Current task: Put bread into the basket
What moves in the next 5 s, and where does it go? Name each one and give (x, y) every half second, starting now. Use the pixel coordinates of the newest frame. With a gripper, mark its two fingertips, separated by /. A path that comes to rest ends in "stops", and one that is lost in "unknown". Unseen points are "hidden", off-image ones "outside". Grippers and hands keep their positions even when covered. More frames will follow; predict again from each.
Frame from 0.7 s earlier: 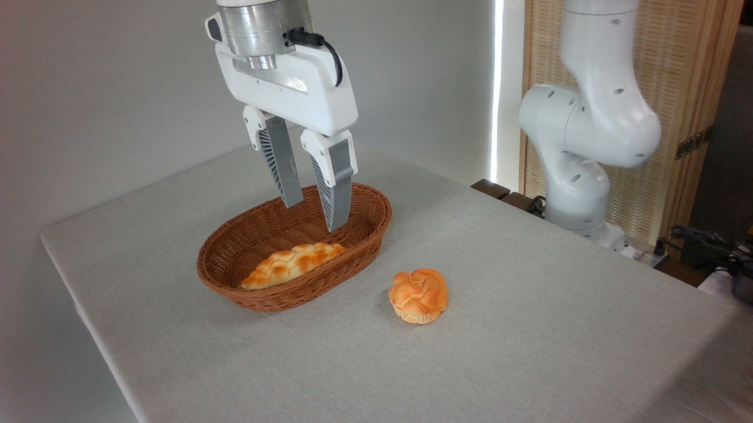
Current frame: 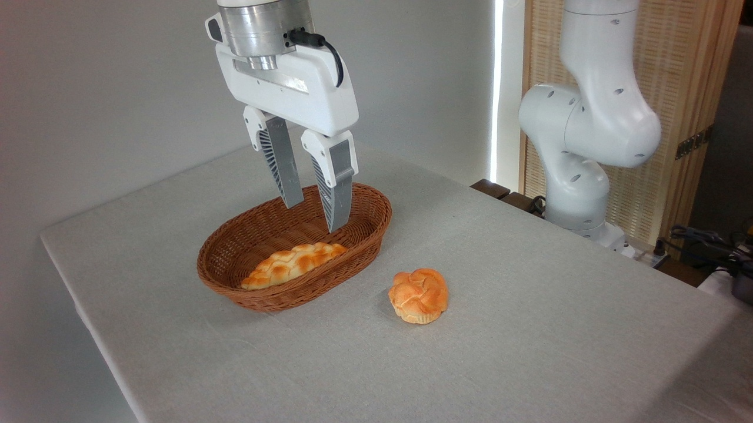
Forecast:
round orange bread roll: (419, 296) (419, 296) (419, 296) (420, 296) (422, 296) (417, 285) (388, 252) (328, 208) (328, 214) (328, 221) (328, 224)
white gripper with gray fingers: (295, 204)/(338, 228) (327, 221)/(366, 246) (360, 241)/(396, 268) (392, 270)/(422, 297) (404, 280)/(429, 304) (403, 271)/(422, 288) (374, 241)/(390, 252) (315, 199)/(328, 208) (304, 195)/(325, 208) (292, 192)/(321, 209) (283, 189)/(318, 209)

